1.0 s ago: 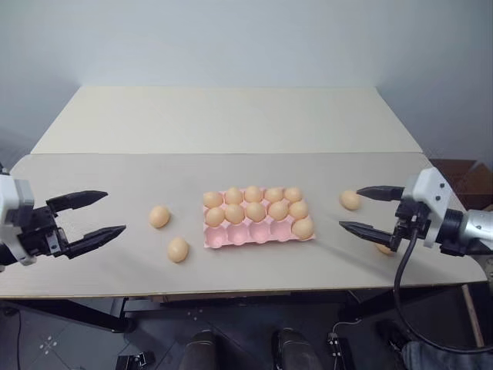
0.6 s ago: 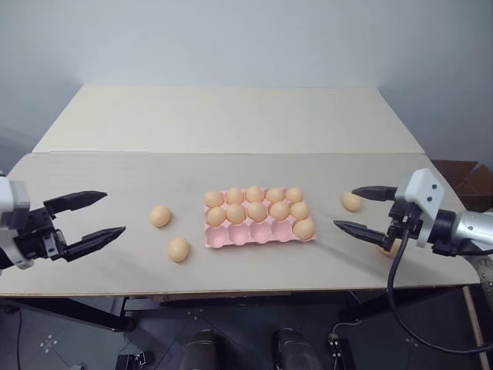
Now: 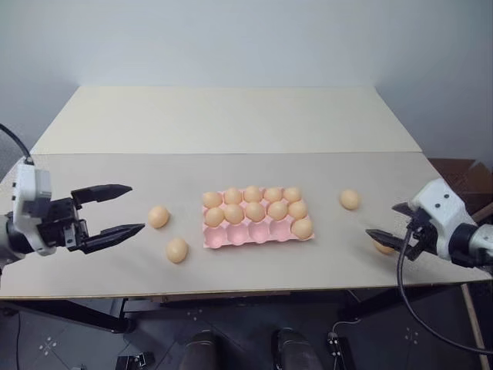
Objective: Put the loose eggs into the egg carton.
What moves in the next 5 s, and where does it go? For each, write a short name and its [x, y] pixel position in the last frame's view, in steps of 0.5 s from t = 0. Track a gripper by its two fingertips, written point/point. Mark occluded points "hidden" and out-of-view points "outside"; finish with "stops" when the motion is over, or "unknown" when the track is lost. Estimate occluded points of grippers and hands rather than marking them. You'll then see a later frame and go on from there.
brown egg: [385, 244] [384, 239] [354, 196] [278, 227] [280, 227] [280, 227] [279, 227] [279, 227] [278, 227] [280, 226] [282, 226]
brown egg: [350, 200] [350, 200] [344, 197] [347, 199] [347, 199] [346, 198] [343, 195] [336, 188] [329, 181] [258, 227] [259, 228]
left gripper: [132, 188]/[146, 225] [136, 189]/[148, 226] [134, 187]/[146, 224] [135, 188]/[147, 226] [130, 188]/[143, 226] [125, 189]/[139, 225] [122, 189]/[136, 225] [122, 190]/[136, 226] [122, 191]/[136, 227] [123, 190]/[136, 227] [121, 195]/[134, 231]
right gripper: [391, 207]/[365, 230] [387, 224]/[371, 242] [359, 190]/[337, 203] [281, 216]/[266, 233] [323, 213]/[303, 236] [375, 213]/[352, 236] [387, 203]/[361, 224] [361, 189]/[338, 204] [336, 174]/[314, 185] [262, 217]/[246, 234] [287, 177]/[263, 202]

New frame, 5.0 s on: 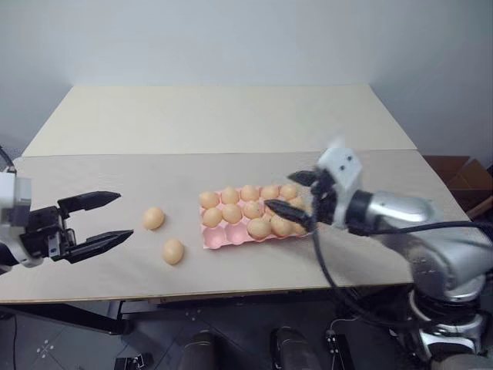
brown egg: [173, 251] [174, 251] [175, 250] [173, 248] [174, 242] [216, 230] [236, 230] stops
brown egg: [154, 218] [155, 218] [156, 217] [155, 218] [155, 217] [154, 218] [155, 218] [157, 217] [160, 217] [175, 221] [191, 224]
left gripper: [121, 195]/[134, 231] [97, 210]/[114, 238] [108, 204]/[131, 226] [143, 223]/[160, 240] [173, 232]/[186, 247] [214, 219]/[227, 237] [206, 213]/[219, 236] [138, 212]/[157, 239] [105, 210]/[128, 237] [142, 212]/[161, 235] [180, 215]/[194, 233]
right gripper: [287, 177]/[263, 202] [374, 209]/[352, 231] [375, 204]/[353, 228] [373, 199]/[350, 224] [373, 194]/[348, 219] [369, 193]/[344, 218] [365, 193]/[340, 219] [359, 195]/[337, 222] [356, 196]/[336, 223] [357, 193]/[336, 221] [358, 189]/[335, 218]

